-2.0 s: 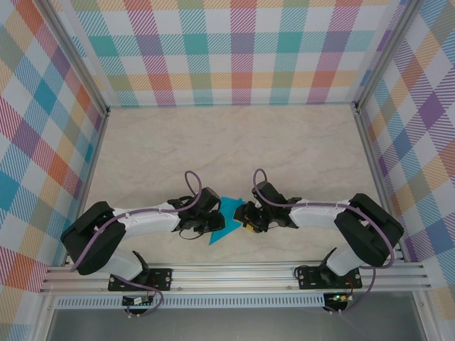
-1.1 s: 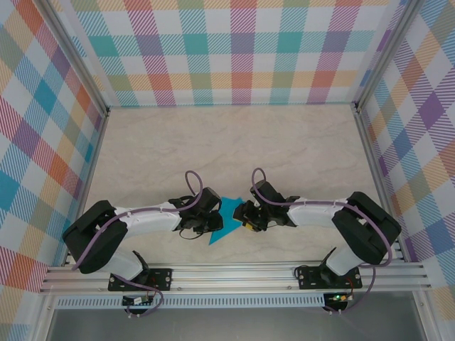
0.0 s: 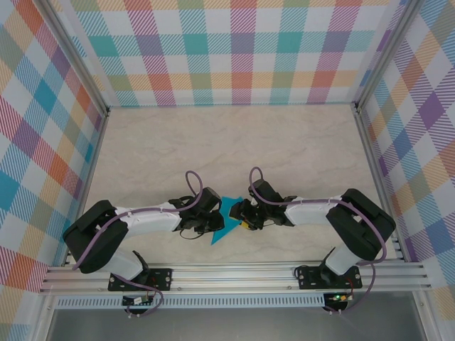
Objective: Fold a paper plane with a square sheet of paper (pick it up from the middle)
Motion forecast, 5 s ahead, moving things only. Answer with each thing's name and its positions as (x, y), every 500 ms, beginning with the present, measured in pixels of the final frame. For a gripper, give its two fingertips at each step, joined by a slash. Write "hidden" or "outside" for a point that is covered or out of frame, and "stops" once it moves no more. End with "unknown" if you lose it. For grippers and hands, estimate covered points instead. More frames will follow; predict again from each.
teal folded paper: (227, 216) (225, 217) (226, 217) (243, 214) (260, 210) (275, 207) (255, 209) (241, 211) stops
robot's left gripper: (218, 226)/(221, 226) (216, 227)/(220, 226) (216, 227)/(220, 226) (212, 224)/(219, 221) (194, 220)/(205, 217) (185, 223)/(198, 219) (182, 225)/(195, 220) (180, 227)/(196, 222) (181, 226)/(202, 217) (186, 216)/(208, 207) (184, 215)/(205, 205)
robot's right gripper: (230, 217)/(238, 223) (227, 213)/(235, 219) (226, 213)/(231, 217) (229, 210)/(230, 210) (253, 192)/(255, 192) (270, 191)/(272, 191) (247, 201)/(251, 199) (225, 199)/(247, 197) (249, 204)/(273, 208) (254, 212)/(276, 212) (256, 205)/(273, 207)

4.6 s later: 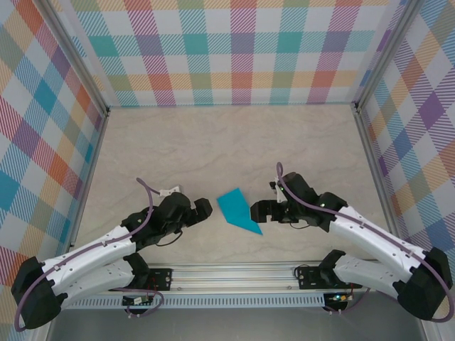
robot's left gripper: (186, 216)/(208, 207) (184, 215)/(205, 206) (183, 216)/(203, 206) (187, 218)/(207, 208) (197, 213)/(219, 204) (202, 210)/(224, 202) (201, 208)/(222, 199) (203, 211)/(224, 201) (197, 208)/(217, 198) (192, 212)/(213, 201) (190, 215)/(210, 204)
robot's right gripper: (253, 214)/(274, 214) (254, 206)/(270, 208) (239, 198)/(251, 199) (238, 201)/(243, 202) (249, 201)/(251, 203) (252, 195)/(262, 201) (256, 201)/(264, 205) (255, 204)/(260, 206) (254, 204)/(260, 206) (250, 208)/(255, 210) (247, 208)/(249, 208)

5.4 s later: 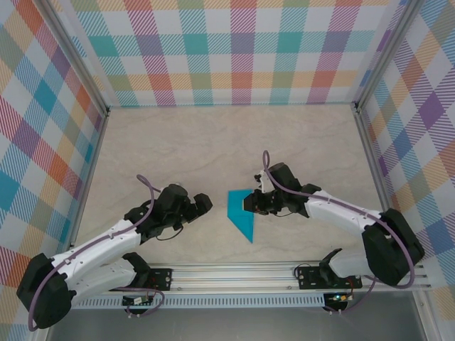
teal folded paper: (242, 212) (242, 212) (244, 213) (246, 214) (247, 214) (249, 213) stops
robot's left gripper: (189, 216)/(208, 204) (192, 220)/(212, 208) (200, 219)/(219, 207) (209, 218)/(229, 207) (217, 221)/(231, 214) (230, 216)/(244, 211) (235, 214)/(247, 209) (237, 217)/(249, 212) (243, 214)/(249, 211) (242, 211)/(242, 211) (241, 214)/(245, 212)
robot's right gripper: (242, 208)/(245, 208) (241, 215)/(243, 215) (245, 221)/(247, 221) (249, 223)/(251, 224) (250, 223)/(251, 223) (252, 222)/(254, 223) (254, 222)/(256, 223) (254, 222)/(256, 223) (254, 221)/(257, 223) (256, 216)/(260, 217) (257, 217)/(259, 217)

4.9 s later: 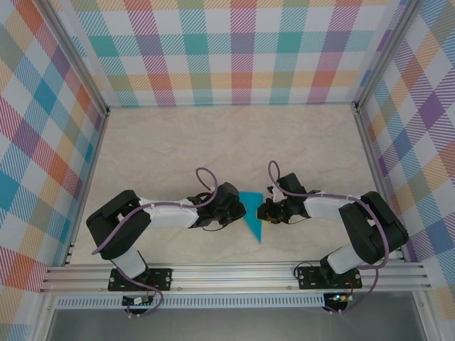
teal folded paper: (250, 212) (251, 211) (253, 210) (253, 209) (252, 208) (252, 209) (252, 208) (249, 209) (241, 211) stops
robot's left gripper: (242, 213)/(244, 212) (239, 209)/(246, 206) (247, 206)/(248, 206) (247, 205)/(247, 205) (248, 204)/(248, 204) (247, 204)/(248, 204) (249, 203)/(249, 203) (242, 206)/(248, 203) (209, 200)/(223, 190) (203, 205)/(215, 196) (209, 207)/(220, 199)
robot's right gripper: (257, 217)/(259, 218) (257, 216)/(259, 217) (258, 216)/(260, 216) (256, 212)/(262, 211) (251, 228)/(259, 223) (253, 224)/(259, 221) (252, 222)/(256, 219) (253, 221)/(254, 220) (244, 224)/(244, 224) (246, 227)/(246, 227) (247, 226)/(247, 226)

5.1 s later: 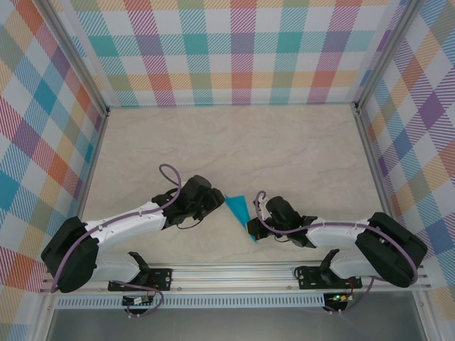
robot's left gripper: (210, 206)/(220, 198) (212, 207)/(222, 200) (216, 207)/(225, 200) (225, 207)/(232, 202) (236, 210)/(242, 206) (243, 209)/(249, 205) (246, 211)/(251, 207) stops
robot's right gripper: (247, 226)/(247, 226) (246, 224)/(246, 224) (246, 224)/(247, 224) (246, 224)/(246, 224) (246, 224)/(247, 224) (247, 223)/(247, 224) (247, 223)/(248, 224) (251, 227)/(252, 227) (251, 229)/(252, 230) (254, 232)/(255, 232) (255, 232)/(257, 232)

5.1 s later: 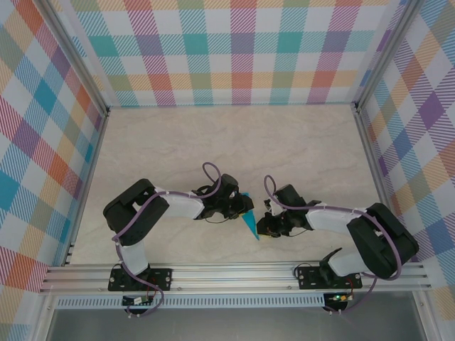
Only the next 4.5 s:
robot's right gripper: (256, 233)/(258, 233) (262, 232)/(264, 233) (249, 225)/(250, 225) (250, 230)/(251, 231) (257, 235)/(258, 236) (252, 225)/(253, 226) (253, 235)/(254, 235) (256, 237)/(257, 238) (261, 242)/(263, 242) (251, 224)/(253, 224)

